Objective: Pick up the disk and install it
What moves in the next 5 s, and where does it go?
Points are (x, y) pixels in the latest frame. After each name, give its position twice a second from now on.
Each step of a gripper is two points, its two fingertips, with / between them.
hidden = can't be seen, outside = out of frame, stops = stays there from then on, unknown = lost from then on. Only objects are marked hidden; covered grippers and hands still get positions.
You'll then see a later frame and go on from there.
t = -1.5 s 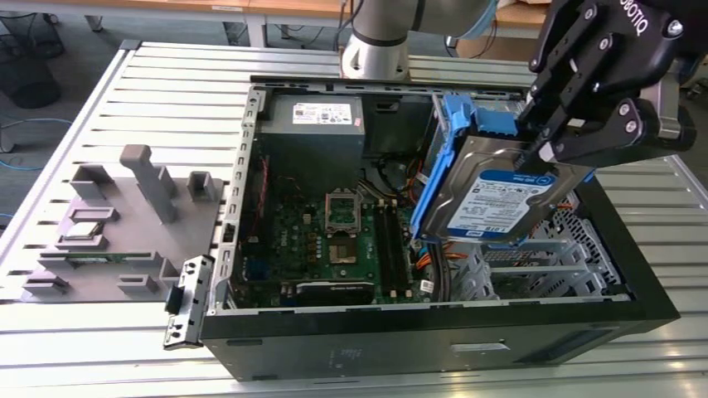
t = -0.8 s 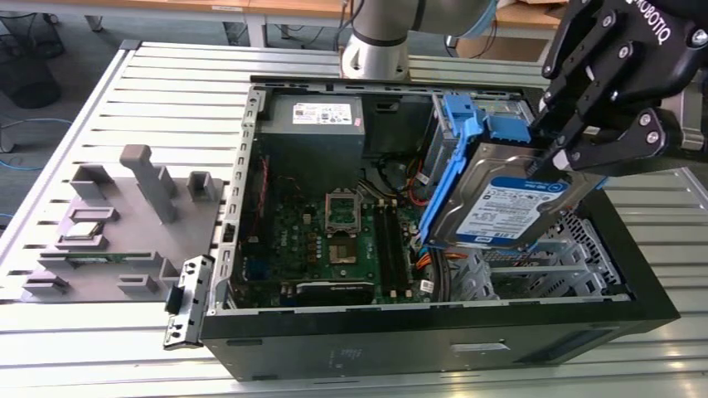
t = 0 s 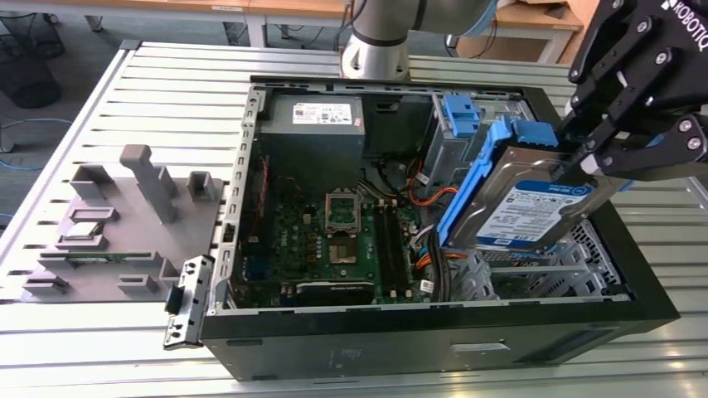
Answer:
hard disk in blue caddy: (532, 191) (549, 192) (565, 193) (580, 194) (592, 195) (592, 195) (591, 195) (588, 197) (588, 198) stops
gripper: (559, 147)/(567, 174) (576, 148)/(585, 175) (595, 149)/(605, 176) (613, 150)/(624, 177) (624, 150)/(635, 177) (624, 150)/(635, 177) (622, 152)/(633, 180) (619, 154)/(630, 181) (618, 155)/(628, 182) stops

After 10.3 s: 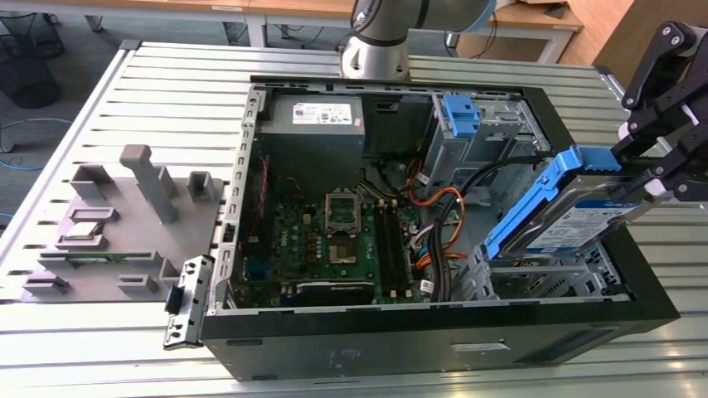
hard disk in blue caddy: (581, 206) (579, 207) (579, 208) (579, 208) (576, 210) (574, 213) stops
gripper: (610, 164)/(624, 191) (608, 166)/(622, 193) (608, 166)/(621, 193) (608, 167)/(621, 194) (606, 169)/(619, 196) (602, 174)/(615, 201) (599, 179)/(611, 205) (594, 184)/(606, 211) (594, 185)/(606, 211) (595, 183)/(607, 210) (599, 179)/(611, 206)

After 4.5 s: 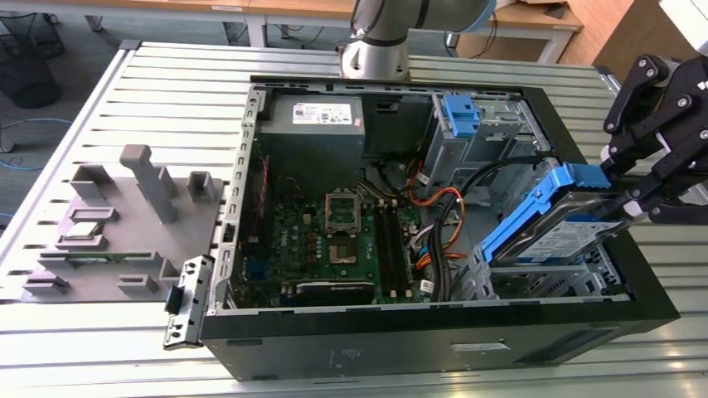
gripper: (595, 183)/(607, 210) (599, 179)/(611, 206) (600, 178)/(612, 204) (602, 178)/(614, 204) (602, 177)/(615, 204) (602, 177)/(615, 204) (602, 177)/(615, 204) (603, 177)/(615, 204) (605, 175)/(617, 201) stops

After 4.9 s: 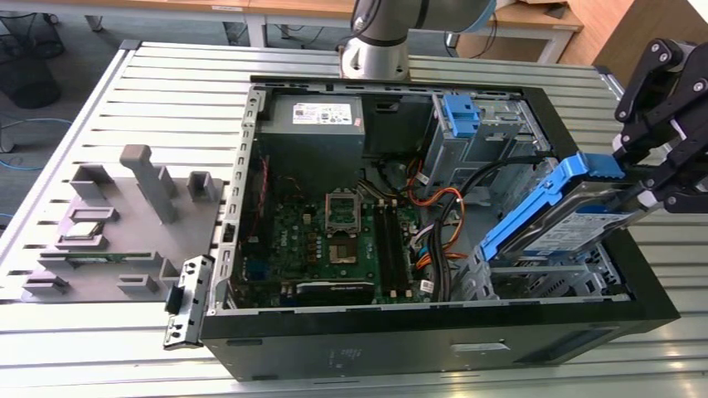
hard disk in blue caddy: (574, 210) (576, 209) (577, 208) (578, 207) (580, 207) (580, 207) (581, 206) (583, 205) (586, 203) (589, 200) (594, 196)
gripper: (606, 174)/(619, 200) (607, 173)/(620, 199) (610, 170)/(623, 197) (610, 169)/(624, 196) (611, 169)/(624, 196) (612, 170)/(625, 196) (614, 170)/(627, 197) (615, 169)/(628, 196) (619, 164)/(633, 191) (621, 162)/(636, 189) (626, 157)/(641, 184)

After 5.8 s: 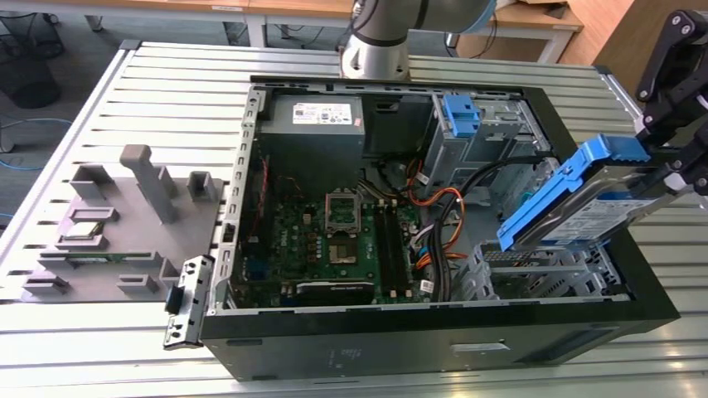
hard disk in blue caddy: (597, 197) (593, 198) (591, 198) (590, 199) (587, 200) (585, 201) (587, 200) (592, 197) (604, 185) (613, 177) (616, 175)
gripper: (629, 158)/(644, 185) (623, 158)/(638, 186) (623, 159)/(638, 187) (621, 160)/(635, 187) (616, 162)/(631, 189) (615, 163)/(630, 191) (616, 165)/(631, 192) (624, 156)/(640, 184) (637, 142)/(654, 170) (650, 127)/(669, 156) (654, 123)/(673, 152)

